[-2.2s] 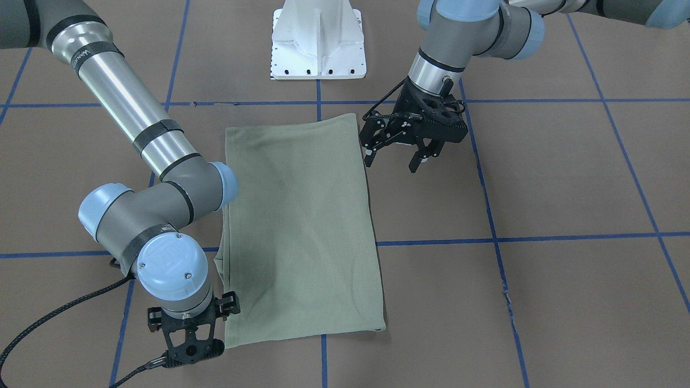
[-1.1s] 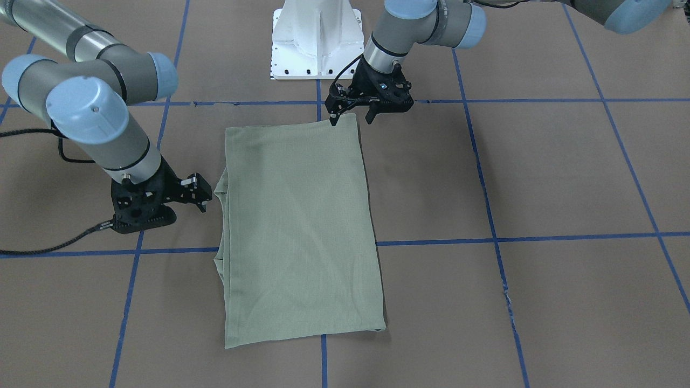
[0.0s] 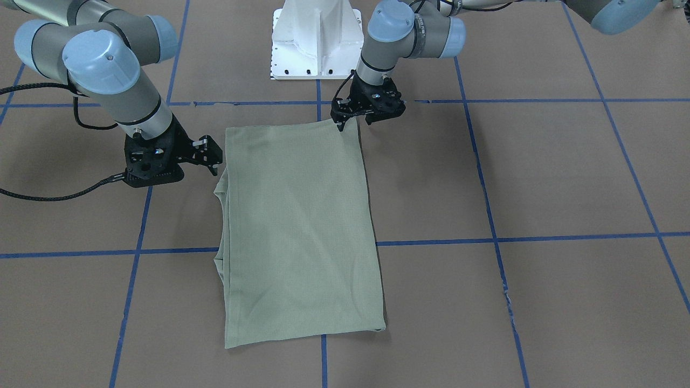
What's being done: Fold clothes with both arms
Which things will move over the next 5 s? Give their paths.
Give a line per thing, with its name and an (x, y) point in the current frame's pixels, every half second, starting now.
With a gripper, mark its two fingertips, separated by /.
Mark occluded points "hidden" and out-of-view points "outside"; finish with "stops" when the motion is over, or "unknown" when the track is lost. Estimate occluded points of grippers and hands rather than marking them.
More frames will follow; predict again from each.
robot's left gripper: (366, 124)/(340, 129) (359, 125)/(335, 130) (354, 126)/(332, 131) (347, 129)/(338, 132) (342, 129)/(340, 129) stops
robot's right gripper: (214, 173)/(172, 180) (213, 174)/(171, 180) (213, 174)/(171, 180) (212, 174)/(170, 180) (225, 161)/(184, 164) (254, 130)/(219, 124) (267, 126)/(237, 115) (268, 131)/(239, 118) (265, 135)/(237, 122) (264, 135)/(243, 126) (259, 134)/(258, 133)

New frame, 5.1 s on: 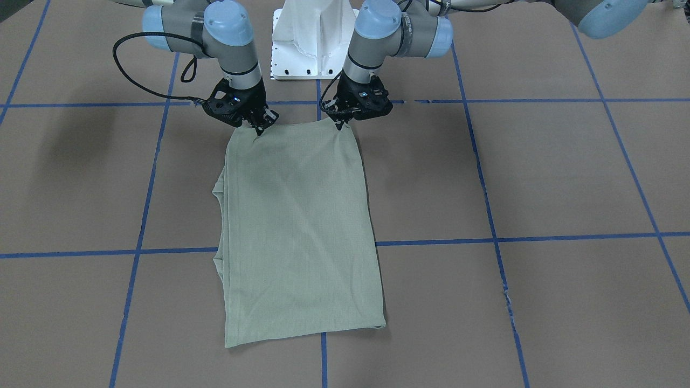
sage green garment: (300, 231) (299, 230) (300, 219) (302, 207) (304, 199) (304, 210) (304, 221) (304, 227) stops
robot's left gripper: (341, 128)/(339, 128) (341, 124)/(339, 124) (338, 91)/(336, 92) (338, 80)/(335, 80) (349, 119)/(347, 119) (350, 165)/(348, 166) (357, 202)/(355, 203) (378, 245)/(359, 252) (422, 251)/(386, 262) (456, 243)/(419, 249) (463, 242)/(426, 248)
robot's right gripper: (260, 134)/(259, 134) (260, 133)/(259, 132) (262, 101)/(261, 101) (264, 89)/(263, 89) (260, 133)/(259, 133) (258, 185)/(257, 185) (252, 231)/(252, 230) (263, 259)/(250, 250) (284, 250)/(251, 233) (316, 231)/(278, 228) (327, 245)/(288, 246)

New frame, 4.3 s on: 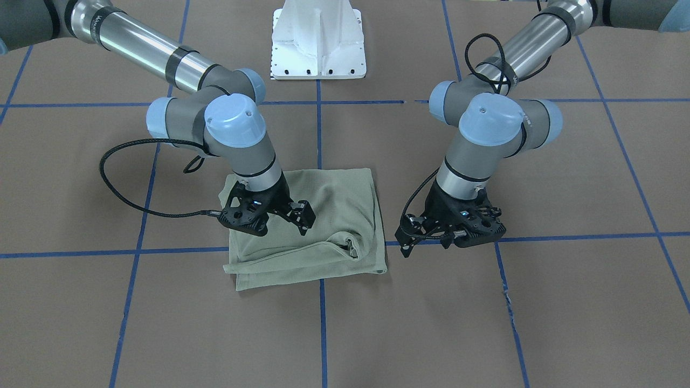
robot's left gripper: (441, 247)/(404, 255) (461, 242)/(424, 248) (465, 242)/(429, 248) (467, 241)/(431, 247) (511, 217)/(473, 216) (640, 207)/(593, 198) outside outside outside outside outside
robot's right gripper: (303, 234)/(267, 224) (322, 234)/(284, 234) (331, 262)/(291, 263) (327, 292)/(285, 294) (260, 271)/(215, 276) (129, 223)/(77, 233) (3, 166)/outside outside outside outside outside

